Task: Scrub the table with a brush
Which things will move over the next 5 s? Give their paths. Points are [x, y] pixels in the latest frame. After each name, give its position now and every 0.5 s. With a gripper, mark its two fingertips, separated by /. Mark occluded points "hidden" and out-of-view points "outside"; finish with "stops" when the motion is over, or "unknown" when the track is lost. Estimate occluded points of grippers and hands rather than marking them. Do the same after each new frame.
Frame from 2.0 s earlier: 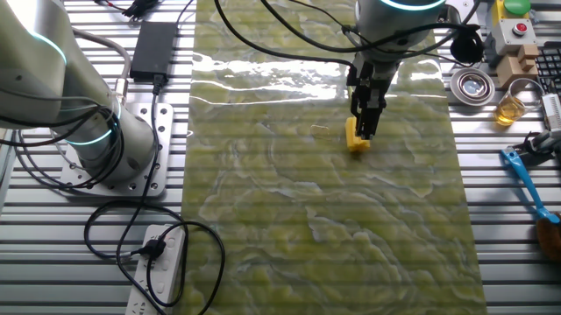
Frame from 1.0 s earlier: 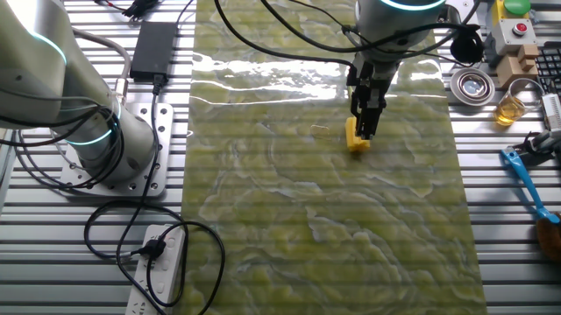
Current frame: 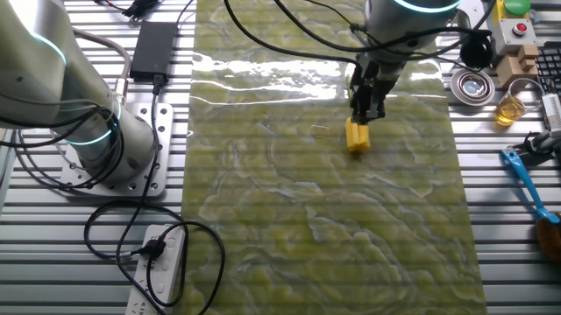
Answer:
gripper: [355, 105]/[356, 122] [356, 114]/[356, 114] [355, 114]/[355, 114] [355, 114]/[355, 114] [356, 114]/[356, 114] [356, 114]/[356, 114] [353, 107]/[353, 107] [349, 87]/[351, 89] [343, 87]/[350, 92] stops

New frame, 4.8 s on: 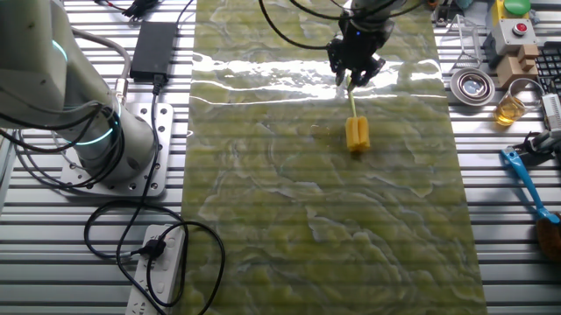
yellow sponge brush with green handle: [356, 121] [356, 121] [356, 121] [356, 121] [356, 121] [356, 121] [356, 121] [349, 120] [342, 118] [342, 117] [335, 114]
gripper: [341, 85]/[349, 89] [341, 86]/[349, 89] [344, 86]/[352, 89] [346, 82]/[354, 85] [343, 82]/[356, 85] [341, 82]/[357, 85] [341, 84]/[356, 86] [344, 86]/[352, 87] [345, 87]/[350, 88] [351, 86]/[352, 86] [353, 80]/[354, 80]

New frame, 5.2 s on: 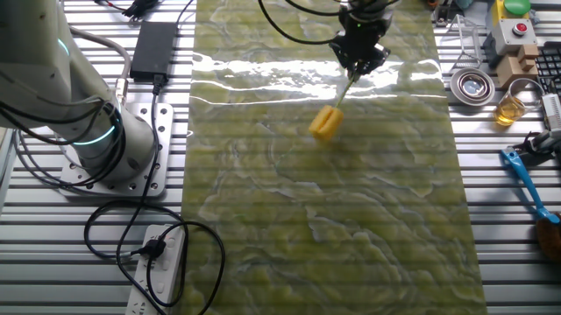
yellow sponge brush with green handle: [331, 113] [323, 108] [323, 106] [326, 100] [326, 104] [324, 105] [322, 106] [323, 109] [327, 110] [329, 109] [330, 108]
gripper: [353, 79]/[354, 79] [354, 77]/[356, 78] [356, 77]/[357, 78] [359, 73]/[360, 74] [359, 74]/[360, 75] [356, 79]/[357, 80] [354, 79]/[355, 80] [355, 82]/[356, 83] [360, 85]/[362, 85] [364, 86]/[365, 87] [362, 80]/[363, 81]

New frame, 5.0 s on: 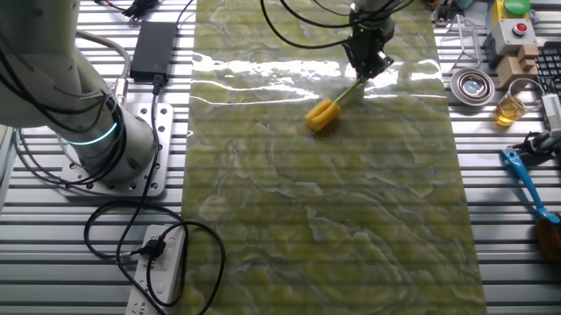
yellow sponge brush with green handle: [330, 108] [330, 108] [333, 115] [334, 116] [335, 117] [340, 121] [338, 120] [331, 110] [327, 102] [326, 100] [330, 107]
gripper: [361, 80]/[362, 80] [363, 83]/[364, 84] [364, 89]/[365, 89] stops

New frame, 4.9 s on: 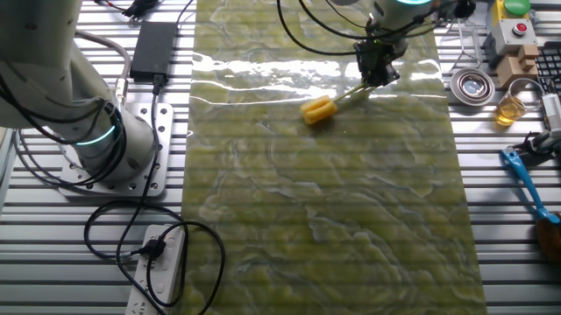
yellow sponge brush with green handle: [329, 105] [335, 115] [336, 117] [332, 116] [328, 113] [324, 109] [324, 109] [323, 109] [325, 108] [326, 105] [327, 101]

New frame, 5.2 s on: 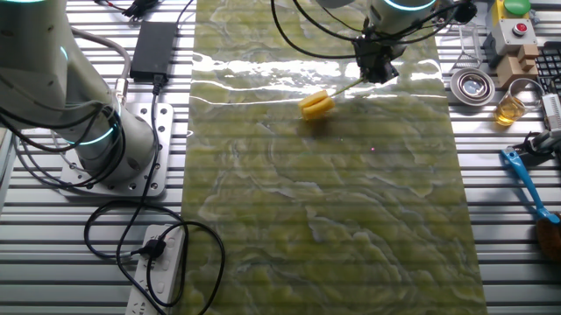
yellow sponge brush with green handle: [327, 100] [325, 104] [323, 108] [327, 114] [334, 121] [336, 124] [333, 123] [327, 116] [321, 106] [320, 101] [320, 101]
gripper: [363, 78]/[364, 79] [360, 81]/[361, 82] [360, 88]/[361, 89] [364, 92]/[364, 93] [365, 94]/[367, 95] [365, 97]/[366, 98] [363, 96]/[364, 96] [362, 94]/[363, 95] stops

